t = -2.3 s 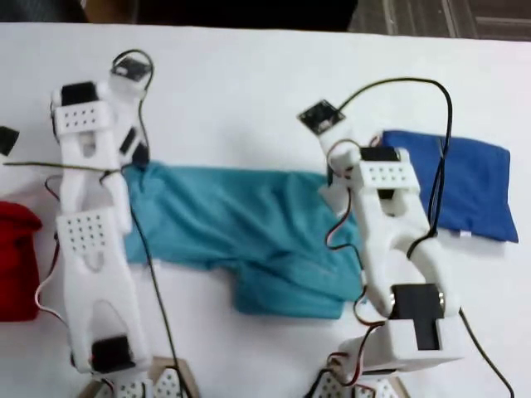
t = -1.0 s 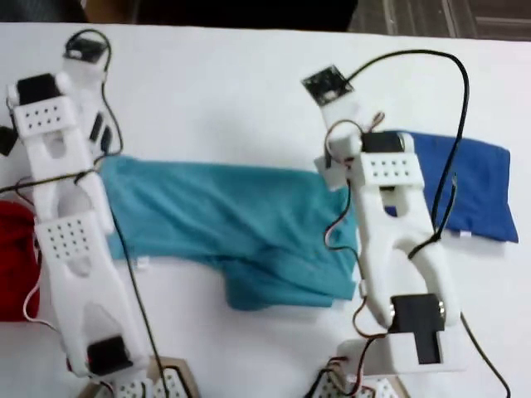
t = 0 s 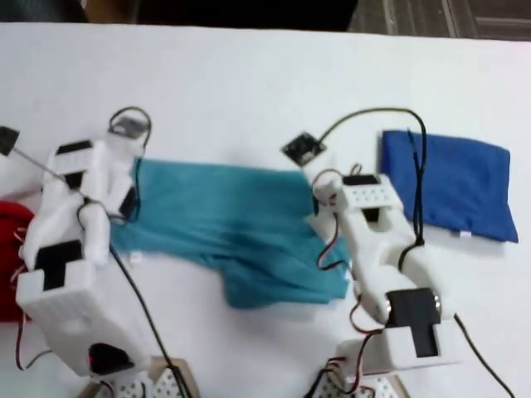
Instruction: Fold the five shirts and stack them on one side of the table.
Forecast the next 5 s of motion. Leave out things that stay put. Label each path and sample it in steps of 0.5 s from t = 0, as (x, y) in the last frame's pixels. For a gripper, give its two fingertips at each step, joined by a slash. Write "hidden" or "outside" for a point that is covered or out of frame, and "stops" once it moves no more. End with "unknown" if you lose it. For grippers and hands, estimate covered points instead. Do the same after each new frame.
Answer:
teal shirt: (231, 226) (227, 224) (227, 225) (227, 225) (229, 215) (230, 211) stops
left gripper: (127, 220)/(115, 216) (127, 214)/(116, 212) (134, 209)/(121, 207) (137, 200)/(124, 200) (137, 184)/(126, 184) (130, 169)/(119, 169) (130, 178)/(119, 179) (137, 199)/(124, 200) (137, 204)/(124, 204) stops
right gripper: (309, 223)/(318, 216) (314, 224)/(321, 217) (318, 227)/(326, 219) (318, 209)/(326, 201) (318, 177)/(326, 170) (325, 153)/(332, 147) (297, 174)/(302, 164) (251, 218)/(253, 200) (244, 253)/(245, 234) (244, 285)/(244, 266) (243, 281)/(248, 270)

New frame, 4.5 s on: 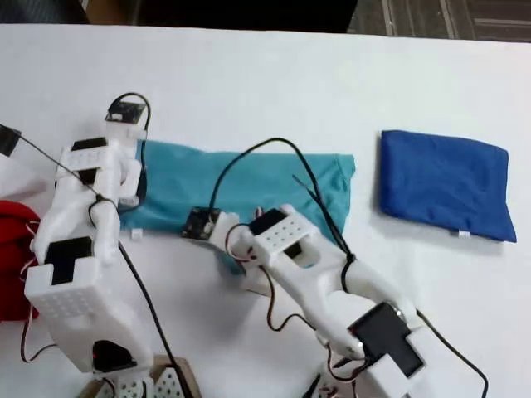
teal shirt: (230, 211) (230, 210) (229, 206) (227, 200) stops
left gripper: (137, 206)/(124, 206) (137, 206)/(124, 206) (137, 206)/(124, 206) (137, 206)/(124, 206) (137, 206)/(124, 206) (137, 206)/(124, 206) (137, 206)/(124, 206) (137, 206)/(124, 206) (137, 206)/(124, 205) (120, 188)/(107, 188) (117, 177)/(98, 177)
right gripper: (244, 285)/(244, 265) (243, 282)/(247, 271) (244, 261)/(251, 254) (257, 226)/(263, 219) (264, 185)/(270, 177) (261, 199)/(263, 176) (238, 214)/(242, 198) (253, 212)/(259, 201) (289, 210)/(296, 200) (305, 204)/(314, 196) (311, 204)/(320, 195)

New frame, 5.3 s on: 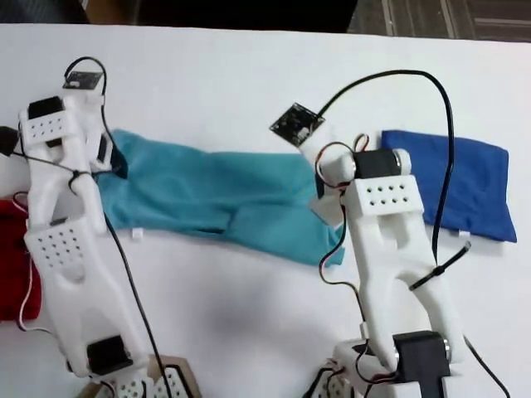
teal shirt: (225, 197) (225, 197) (228, 199) (231, 200) (241, 200) (272, 200) (278, 203) (280, 205) stops
left gripper: (124, 177)/(100, 177) (123, 181)/(110, 179) (140, 175)/(128, 174) (158, 170)/(146, 169) (197, 170)/(186, 169) (301, 190)/(292, 184) (317, 195)/(306, 188) (303, 193)/(285, 184) (190, 178)/(176, 173) (77, 163)/(67, 163) (58, 191)/(48, 192)
right gripper: (313, 209)/(322, 200) (315, 209)/(324, 200) (344, 246)/(353, 239) (373, 284)/(382, 279) (396, 314)/(404, 310) (394, 315)/(402, 312) (394, 315)/(402, 312) (389, 308)/(397, 304) (362, 271)/(370, 265) (335, 235)/(342, 227) (272, 174)/(279, 165)

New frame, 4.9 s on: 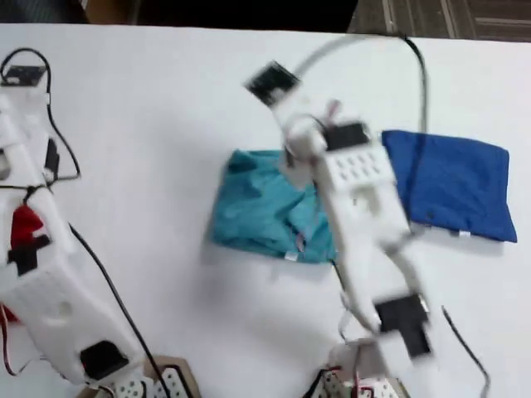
teal shirt: (283, 206) (283, 206) (283, 205) (279, 203) (264, 195) (258, 192) stops
left gripper: (53, 182)/(43, 183) (77, 224)/(67, 226) (87, 240)/(76, 244) (88, 242)/(77, 245) (92, 247)/(81, 250) (91, 246)/(81, 249) (92, 245)/(81, 248) (97, 245)/(86, 248) (109, 247)/(98, 249) stops
right gripper: (283, 175)/(290, 167) (230, 170)/(235, 158) (215, 166)/(220, 154) (217, 165)/(223, 157) (201, 154)/(208, 147) (213, 151)/(221, 143) (233, 160)/(239, 148) (248, 155)/(254, 144) (231, 177)/(237, 167) (276, 193)/(285, 192) (250, 175)/(258, 172)

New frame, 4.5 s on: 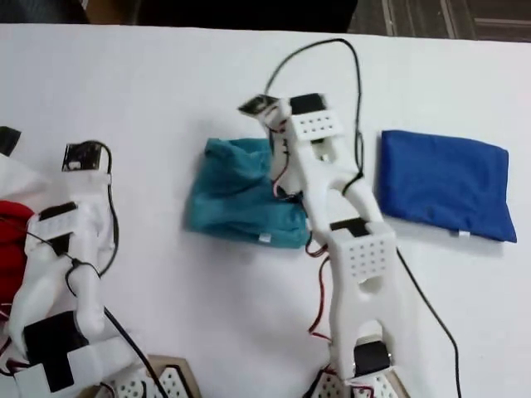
right gripper: (276, 193)/(285, 192) (250, 175)/(258, 172) (224, 157)/(232, 152) (207, 164)/(213, 155) (196, 188)/(199, 175) (190, 205)/(191, 190) (207, 218)/(209, 202) (213, 194)/(218, 183) (197, 167)/(205, 159) (190, 164)/(198, 156) (199, 156)/(207, 148)

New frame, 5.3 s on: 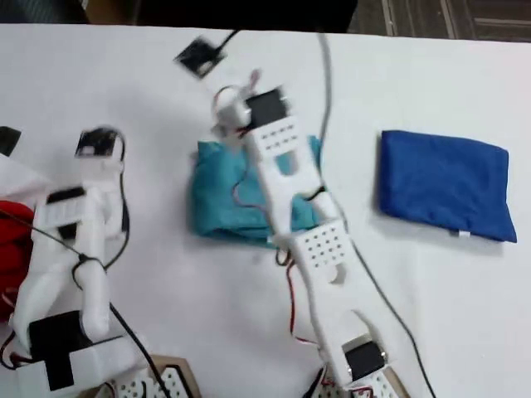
left gripper: (123, 233)/(110, 235) (164, 171)/(153, 170) (204, 157)/(194, 156) (208, 151)/(198, 149) (211, 154)/(201, 152) (212, 158)/(202, 155) (196, 148)/(187, 146) (205, 155)/(195, 152) (225, 169)/(215, 165) (232, 182)/(222, 177) (221, 200)/(210, 196)
right gripper: (215, 134)/(223, 127) (249, 159)/(254, 146) (286, 207)/(294, 194) (294, 219)/(302, 206) (295, 221)/(302, 209) (295, 226)/(303, 213) (298, 226)/(307, 213) (303, 206)/(313, 194) (324, 178)/(334, 169) (329, 158)/(338, 150) (309, 153)/(317, 144)

